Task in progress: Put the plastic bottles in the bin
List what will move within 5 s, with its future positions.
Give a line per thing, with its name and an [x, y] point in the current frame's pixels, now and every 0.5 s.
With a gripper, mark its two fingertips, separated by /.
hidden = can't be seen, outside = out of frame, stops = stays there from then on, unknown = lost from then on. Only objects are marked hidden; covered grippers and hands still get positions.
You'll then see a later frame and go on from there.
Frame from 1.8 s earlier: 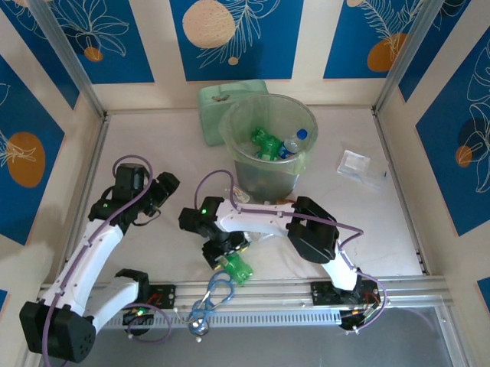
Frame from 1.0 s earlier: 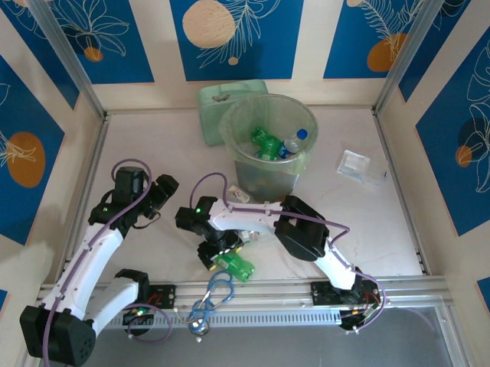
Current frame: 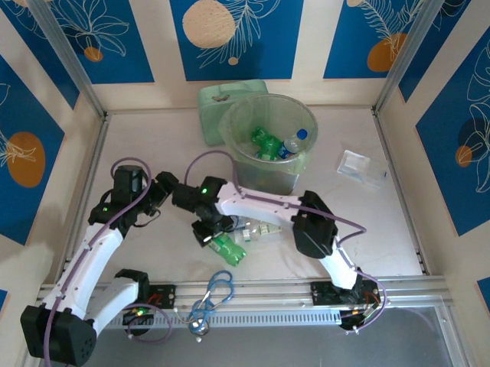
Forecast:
green bottle with yellow cap: [225, 247] [240, 201] [255, 156] [258, 135] [254, 132] [251, 131] [252, 138] [253, 145] [258, 144] [265, 140] [273, 145]
robot's left gripper: [161, 198]/[174, 181] [178, 150]/[186, 138] [235, 136]/[238, 143] [256, 148]/[258, 160] [255, 153]/[258, 161] [244, 145]/[252, 156] [246, 153]/[255, 168] [244, 156]/[253, 171] [202, 151]/[231, 160] [185, 188]/[210, 185] [201, 197]/[223, 196]
robot's right gripper: [210, 241]/[223, 232] [214, 163]/[230, 161] [262, 122]/[272, 129] [258, 116]/[265, 125] [256, 116]/[263, 125] [275, 93]/[291, 109] [256, 115]/[270, 124] [260, 120]/[267, 124] [273, 109]/[280, 113] [272, 102]/[287, 114] [271, 113]/[287, 122]

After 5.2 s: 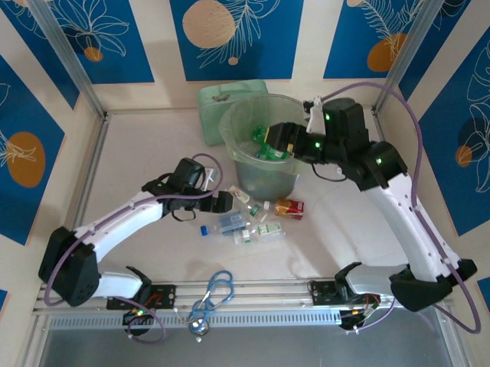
clear bottle with blue label: [227, 224] [227, 224] [227, 224] [225, 226] [222, 224] [218, 218] [213, 193] [221, 172] [232, 169] [240, 158] [242, 150]
robot's left gripper: [206, 202]/[230, 204] [217, 211]/[239, 225] [210, 217]/[230, 232] [204, 233]/[219, 242] [205, 234]/[218, 241] [206, 232]/[216, 237] [199, 211]/[209, 216] [209, 181]/[217, 190] [218, 182]/[228, 192] [217, 166]/[235, 179] [242, 157]/[238, 157]
robot's right gripper: [268, 136]/[286, 142] [284, 185]/[302, 192] [286, 190]/[304, 198] [285, 192]/[303, 200] [282, 191]/[300, 199] [275, 188]/[292, 194] [249, 174]/[270, 179] [226, 149]/[250, 152] [236, 151]/[249, 153] [250, 141]/[260, 145] [251, 133]/[258, 136]

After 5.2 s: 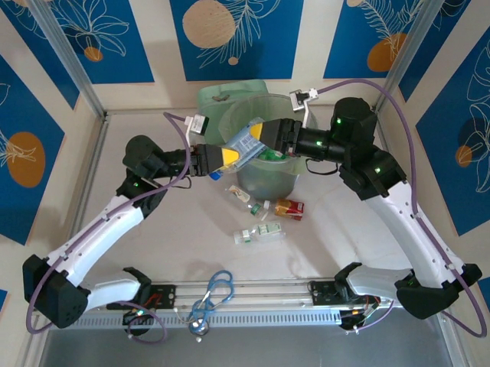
clear bottle with blue label: [241, 148] [232, 141] [232, 146] [238, 142] [254, 125] [258, 125] [253, 136] [250, 145] stops
robot's left gripper: [241, 156]/[238, 156] [226, 145]/[231, 150] [223, 146]/[233, 159] [225, 145]/[235, 158] [207, 138]/[233, 155] [190, 175]/[210, 169] [201, 195]/[220, 182] [212, 206]/[228, 189] [220, 205]/[235, 187] [222, 206]/[236, 189] [213, 217]/[228, 201]
robot's right gripper: [251, 131]/[258, 133] [252, 124]/[269, 136] [244, 123]/[259, 139] [237, 130]/[247, 140] [253, 115]/[262, 125] [279, 95]/[288, 106] [274, 94]/[290, 110] [276, 106]/[292, 117] [274, 137]/[292, 146] [275, 140]/[293, 149] [284, 139]/[302, 149]

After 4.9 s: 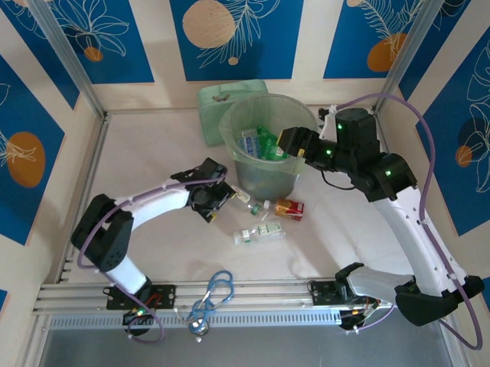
clear bottle with green neck band: [244, 201] [244, 201] [244, 201] [243, 204] [245, 205] [240, 202] [229, 198] [219, 193] [217, 169] [220, 132] [225, 122]
robot's left gripper: [216, 214]/[231, 198] [216, 212]/[231, 194] [224, 205]/[239, 187] [219, 208]/[231, 194] [219, 211]/[234, 193] [222, 211]/[236, 194] [225, 210]/[235, 196] [205, 203]/[215, 190] [177, 159]/[183, 146] [199, 125]/[200, 113] [206, 119]/[205, 108]
robot's right gripper: [281, 139]/[299, 148] [289, 142]/[306, 151] [290, 147]/[307, 156] [290, 147]/[307, 156] [290, 147]/[307, 157] [289, 148]/[306, 158] [289, 150]/[306, 159] [281, 152]/[298, 161] [247, 153]/[262, 159] [241, 138]/[257, 147] [236, 130]/[246, 136]

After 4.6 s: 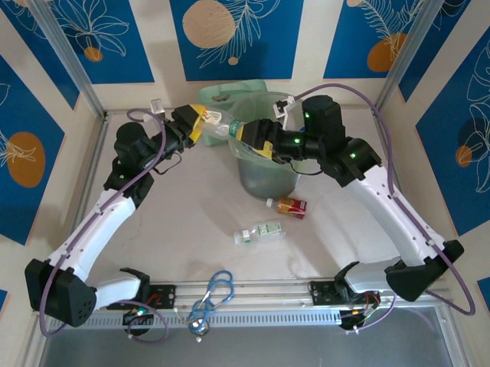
clear bottle with green neck band: [220, 125] [226, 121] [231, 117] [255, 124] [269, 131] [263, 132] stops
bottle with red and gold label: [288, 206] [288, 206] [288, 206] [288, 206] [288, 206] [288, 206] [288, 206] [288, 206] [287, 206] [289, 206] [306, 196]
robot's left gripper: [201, 121]/[202, 110] [207, 119]/[206, 108] [207, 124]/[205, 106] [191, 134]/[200, 120] [193, 144]/[203, 131] [195, 156]/[204, 144] [195, 171]/[205, 159] [197, 175]/[208, 162] [197, 178]/[207, 166] [198, 178]/[207, 168] [212, 171]/[223, 163]
robot's right gripper: [239, 136]/[254, 146] [236, 129]/[245, 134] [242, 126]/[248, 131] [282, 112]/[289, 118] [305, 105]/[318, 120] [309, 177]/[320, 194] [304, 200]/[312, 222] [302, 202]/[307, 224] [298, 197]/[301, 217] [301, 201]/[304, 215] [318, 185]/[324, 199]

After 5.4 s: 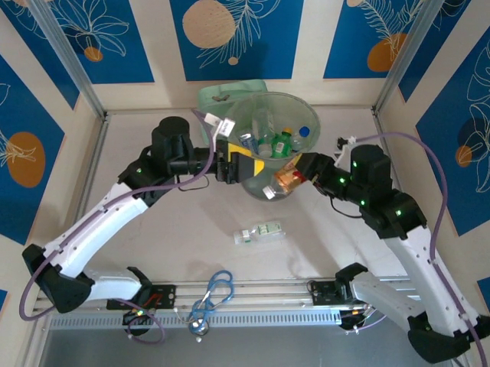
bottle with red and gold label: [287, 179] [276, 161] [275, 159] [276, 145] [280, 114] [284, 103] [294, 125] [301, 139] stops
robot's left gripper: [251, 155]/[263, 165] [270, 158]/[285, 182] [270, 155]/[282, 174] [273, 155]/[283, 169] [271, 123]/[288, 129] [277, 117]/[294, 115] [278, 124]/[304, 119] [216, 138]/[241, 140] [221, 211]/[243, 225] [234, 227]/[249, 248] [240, 229]/[250, 246]
robot's right gripper: [297, 160]/[306, 169] [283, 144]/[293, 151] [280, 143]/[289, 150] [283, 139]/[295, 149] [332, 130]/[347, 152] [336, 149]/[351, 171] [336, 151]/[351, 174] [331, 152]/[341, 166] [301, 139]/[312, 149] [311, 152]/[323, 163] [311, 153]/[324, 165]

